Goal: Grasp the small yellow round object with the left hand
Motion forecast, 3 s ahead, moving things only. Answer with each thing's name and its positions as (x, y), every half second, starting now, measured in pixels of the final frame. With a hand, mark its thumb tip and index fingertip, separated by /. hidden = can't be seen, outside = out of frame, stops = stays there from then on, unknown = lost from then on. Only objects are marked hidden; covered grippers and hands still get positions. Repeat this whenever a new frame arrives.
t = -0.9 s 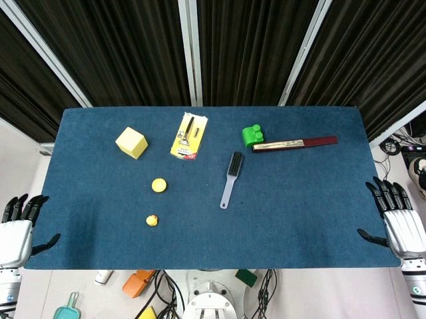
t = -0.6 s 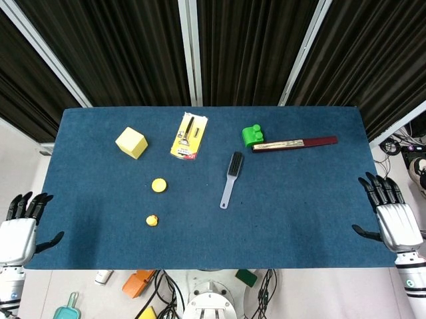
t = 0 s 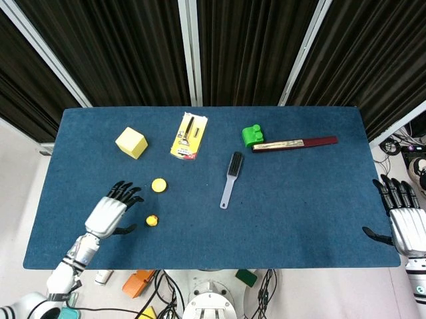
small yellow round toy: (152, 220) (152, 219) (153, 220) (153, 205) (156, 188) (158, 184) (159, 184)
left robot hand: (136, 225)/(143, 200) (148, 227)/(157, 205) (150, 226)/(155, 213) (150, 211)/(154, 199) (154, 194)/(157, 181) (156, 191)/(160, 176) (131, 186)/(134, 167)
right robot hand: (363, 227)/(373, 180) (365, 228)/(376, 181) (364, 227)/(375, 180) (365, 227)/(377, 180) (368, 228)/(380, 181) (369, 229)/(382, 181) (370, 229)/(384, 182)

